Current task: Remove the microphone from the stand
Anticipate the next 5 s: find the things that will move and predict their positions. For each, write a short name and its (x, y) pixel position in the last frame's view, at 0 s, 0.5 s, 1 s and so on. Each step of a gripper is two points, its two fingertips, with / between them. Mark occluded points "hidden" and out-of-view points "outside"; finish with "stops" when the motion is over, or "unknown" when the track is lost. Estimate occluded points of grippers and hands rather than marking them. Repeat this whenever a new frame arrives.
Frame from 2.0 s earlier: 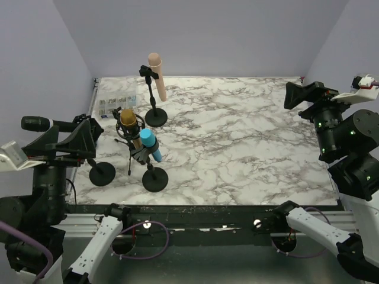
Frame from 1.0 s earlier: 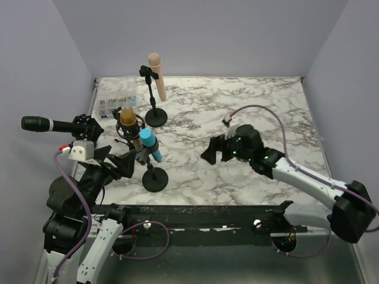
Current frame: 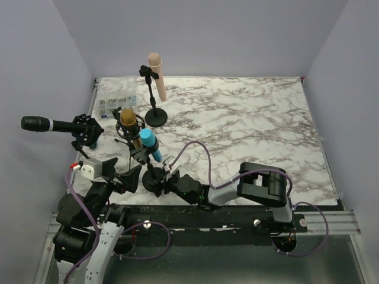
blue microphone: (151, 145) (151, 145) (159, 144) (180, 141) (207, 136) (221, 136) stops
black round-base stand with ring clip: (150, 167) (150, 167) (157, 165) (176, 161) (203, 154) (210, 155) stops
robot's left gripper: (118, 158)/(140, 164) (116, 158)/(139, 164) (118, 157)/(140, 162) (119, 156)/(141, 161) (137, 144)/(156, 152) (155, 112)/(174, 127) (167, 109)/(184, 125) (185, 122)/(198, 142) (193, 127)/(206, 147) (196, 129)/(210, 147) (199, 131)/(214, 148)
robot's right gripper: (147, 181)/(159, 170) (146, 178)/(154, 170) (153, 173)/(156, 170) (180, 167)/(183, 164) (205, 159)/(208, 158) (203, 161)/(211, 158) (202, 167)/(213, 163) (216, 163)/(230, 159) (213, 137)/(233, 131) (216, 125)/(235, 120) (213, 127)/(225, 122)

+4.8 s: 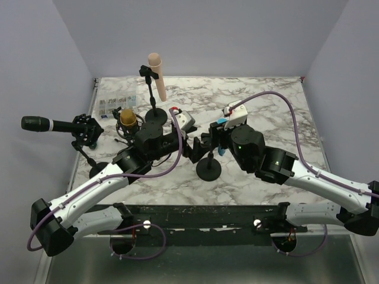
blue microphone: (223, 136) (223, 136) (223, 136) (223, 130) (242, 110) (257, 117) (256, 126) (256, 124) (255, 105) (250, 95) (238, 96)
robot's left gripper: (198, 129)/(212, 146) (201, 132)/(215, 149) (206, 134)/(214, 144) (208, 136)/(212, 141) (207, 134)/(212, 140) (206, 134)/(212, 140) (201, 131)/(214, 145) (197, 127)/(212, 145) (190, 125)/(206, 144) stops
robot's right gripper: (211, 128)/(227, 122) (213, 127)/(225, 122) (213, 127)/(226, 122) (215, 120)/(228, 115) (235, 98)/(250, 94) (254, 102)/(269, 101) (257, 109)/(268, 111) (257, 107)/(265, 112) (267, 87)/(273, 94) (259, 82)/(261, 90) (253, 86)/(256, 94)

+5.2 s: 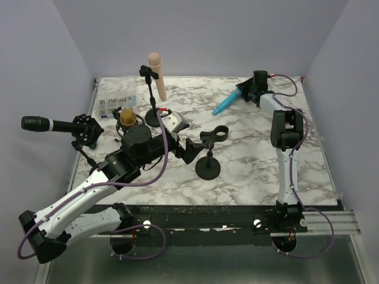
blue microphone: (230, 100) (205, 108) stops
black round-base stand with ring clip: (210, 154) (210, 154) (210, 154) (210, 154) (210, 154) (210, 154) (210, 154) (210, 154) (210, 154) (212, 150) (229, 133)
robot's right gripper: (236, 88)/(240, 95) (208, 93)/(214, 98) (207, 93)/(214, 99) (207, 92)/(215, 99) (205, 91)/(217, 100) (224, 111)/(238, 120) (223, 151)/(238, 154) (207, 161)/(219, 157) (205, 154)/(212, 151) (208, 150)/(213, 148) (228, 130)/(234, 131)

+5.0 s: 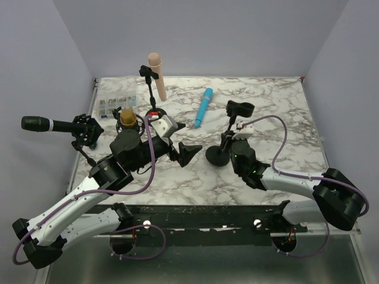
black round-base stand with ring clip: (227, 134) (262, 108) (281, 88) (285, 82) stops
robot's left gripper: (186, 125)/(202, 145) (186, 126)/(202, 145) (183, 126)/(200, 145) (180, 124)/(198, 142) (178, 123)/(196, 142) (170, 120)/(190, 139) (153, 115)/(176, 130) (134, 114)/(160, 124) (119, 113)/(146, 118) (95, 113)/(124, 113) (91, 116)/(121, 116)
robot's right gripper: (224, 133)/(230, 133) (261, 108)/(266, 110) (281, 87)/(286, 90) (283, 80)/(287, 82) (274, 86)/(291, 94) (254, 107)/(270, 115) (204, 122)/(220, 121) (149, 151)/(161, 140) (139, 145)/(153, 133) (137, 131)/(155, 120) (139, 129)/(157, 117)

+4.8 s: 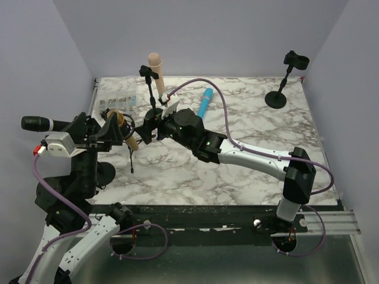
gold microphone: (123, 128) (131, 127) (135, 126) (135, 126) (135, 125) (136, 125) (138, 126) (138, 126) (137, 120) (145, 99) (170, 95)
black tripod stand with shock mount: (126, 136) (131, 135) (133, 134) (133, 134) (133, 134) (134, 135) (136, 136) (136, 136) (137, 136) (139, 137) (140, 137)
robot's left gripper: (84, 112)/(114, 111) (87, 120)/(117, 120) (77, 125)/(107, 122) (79, 124)/(109, 121) (79, 124)/(109, 121) (79, 124)/(109, 121) (81, 123)/(111, 120) (81, 123)/(111, 120) (82, 123)/(111, 120) (85, 122)/(114, 119) (85, 122)/(115, 119)
robot's right gripper: (136, 128)/(154, 117) (143, 123)/(162, 110) (126, 116)/(143, 105) (124, 123)/(138, 113) (125, 121)/(137, 114) (125, 118)/(137, 110) (123, 121)/(140, 109) (126, 118)/(137, 111) (124, 111)/(135, 103) (133, 90)/(145, 81) (170, 73)/(184, 65)

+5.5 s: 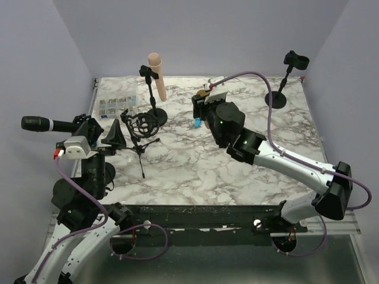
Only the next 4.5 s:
gold microphone: (205, 109) (214, 121) (216, 124) (219, 119) (220, 113) (217, 111) stops
robot's right gripper: (195, 96)/(209, 92) (213, 106)/(223, 107) (211, 106)/(218, 110) (218, 102)/(225, 108) (221, 95)/(227, 102) (220, 94)/(228, 102) (219, 92)/(228, 102) (221, 94)/(233, 104) (202, 108)/(219, 111) (158, 134)/(167, 135)

